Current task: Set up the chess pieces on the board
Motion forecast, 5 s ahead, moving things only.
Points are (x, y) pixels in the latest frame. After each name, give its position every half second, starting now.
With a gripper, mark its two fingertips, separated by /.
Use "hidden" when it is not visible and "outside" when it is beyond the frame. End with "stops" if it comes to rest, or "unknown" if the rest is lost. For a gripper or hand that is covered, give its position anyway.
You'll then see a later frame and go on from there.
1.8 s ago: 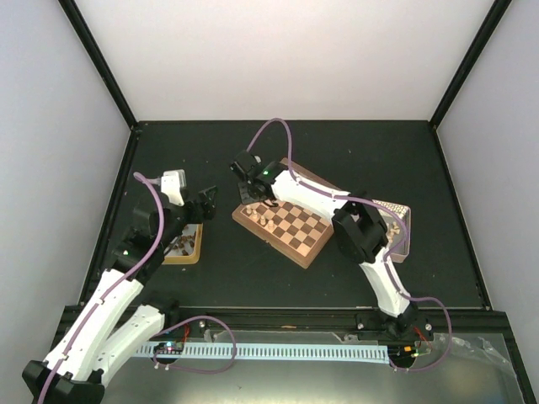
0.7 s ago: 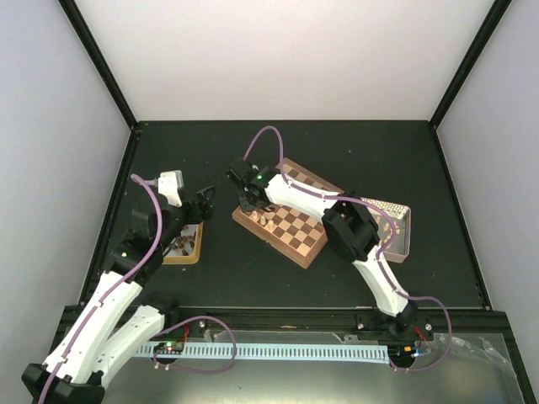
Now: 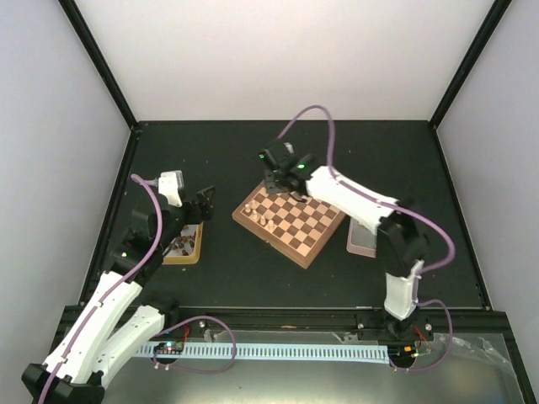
light wooden pawn: hidden (371, 219) hidden hidden hidden hidden hidden hidden hidden hidden (261, 208)
right gripper: (270, 193)/(279, 188) (360, 206)/(369, 204) (367, 219)/(376, 218) (369, 218)/(375, 217) (362, 215)/(368, 213) (335, 206)/(340, 202) (275, 201)/(280, 197) (257, 208)/(262, 202) (257, 211)/(263, 205) (261, 210)/(268, 204) (294, 197)/(302, 192)

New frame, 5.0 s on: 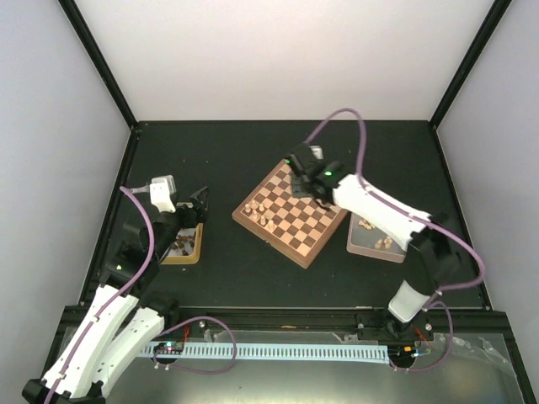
light wooden pawn: hidden (395, 231) hidden hidden hidden hidden hidden hidden hidden hidden (269, 214)
right gripper: (296, 196)/(305, 191) (355, 214)/(364, 211) (380, 225)/(389, 223) (379, 224)/(387, 223) (376, 223)/(381, 221) (328, 213)/(333, 210) (275, 211)/(280, 207) (265, 215)/(270, 211) (268, 216)/(274, 212) (292, 213)/(299, 209) (317, 211)/(325, 206)

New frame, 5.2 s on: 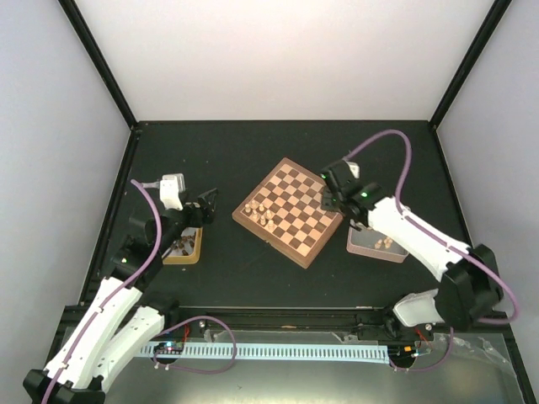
light wooden knight: (378, 244) (378, 244) hidden hidden hidden hidden hidden hidden hidden (294, 242) (293, 241)
left gripper: (195, 189)/(218, 189) (200, 188)/(223, 189) (207, 186)/(230, 188) (207, 182)/(231, 183) (205, 183)/(228, 183) (203, 185)/(227, 185) stops
right gripper: (325, 210)/(334, 205) (368, 236)/(377, 233) (370, 242)/(378, 239) (368, 238)/(374, 236) (353, 230)/(358, 228) (296, 244)/(301, 239) (290, 244)/(297, 239) (289, 243)/(297, 238) (310, 239)/(319, 234) (340, 236)/(349, 232) (342, 239)/(350, 235)

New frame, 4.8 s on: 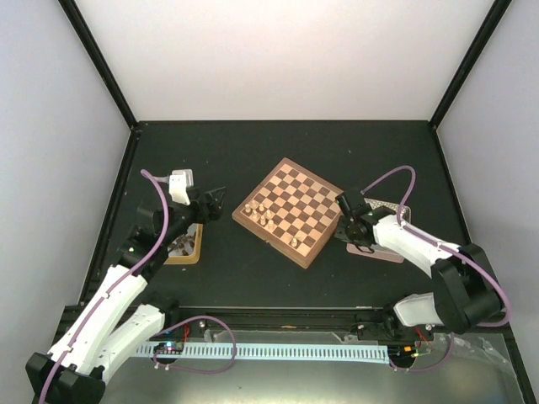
pink metal tin: (379, 230) (373, 231) (368, 232) (363, 233) stops
right gripper: (339, 238)/(348, 235) (346, 240)/(354, 236) (352, 241)/(360, 238) (358, 244)/(365, 241) (356, 239)/(363, 236) (355, 232)/(361, 230) (333, 237)/(339, 234) (305, 245)/(311, 241) (296, 248)/(303, 243) (296, 249)/(304, 244) (299, 248)/(308, 242)

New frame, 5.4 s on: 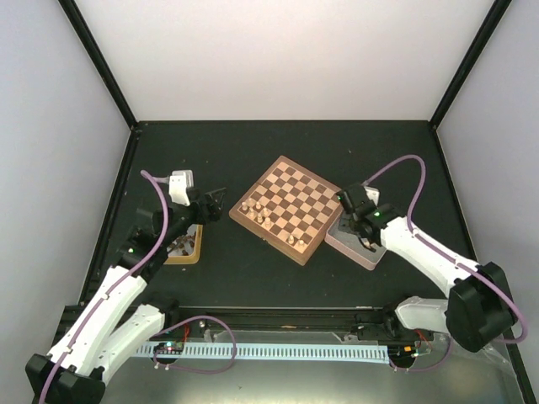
right gripper: (342, 231)/(350, 226) (345, 222)/(354, 219) (346, 221)/(352, 217) (347, 218)/(353, 215) (330, 213)/(336, 210) (281, 220)/(286, 215) (272, 220)/(278, 215) (271, 219)/(277, 214) (274, 212)/(282, 207) (334, 214)/(343, 210) (354, 221)/(363, 218)

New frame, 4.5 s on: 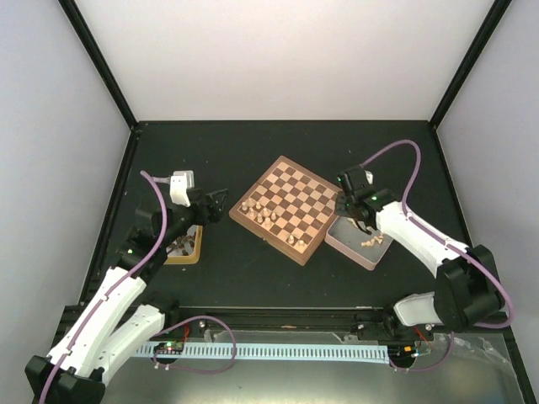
tall light wooden chess piece: (360, 224) hidden (360, 224) (351, 215) (322, 210) (299, 207) (293, 203) (293, 201) (291, 200) hidden hidden
left gripper: (205, 187)/(228, 189) (210, 189)/(233, 191) (214, 190)/(236, 194) (226, 195)/(247, 201) (250, 201)/(271, 211) (278, 202)/(295, 215) (289, 201)/(300, 212) (290, 199)/(297, 207) (287, 204)/(292, 209) (278, 223)/(283, 226) (275, 225)/(281, 228)
right gripper: (339, 215)/(347, 210) (355, 221)/(365, 219) (356, 221)/(363, 219) (350, 212)/(353, 207) (324, 209)/(323, 202) (302, 208)/(301, 200) (299, 208)/(298, 196) (302, 211)/(303, 193) (317, 213)/(317, 192) (338, 217)/(332, 198) (336, 218)/(330, 200)

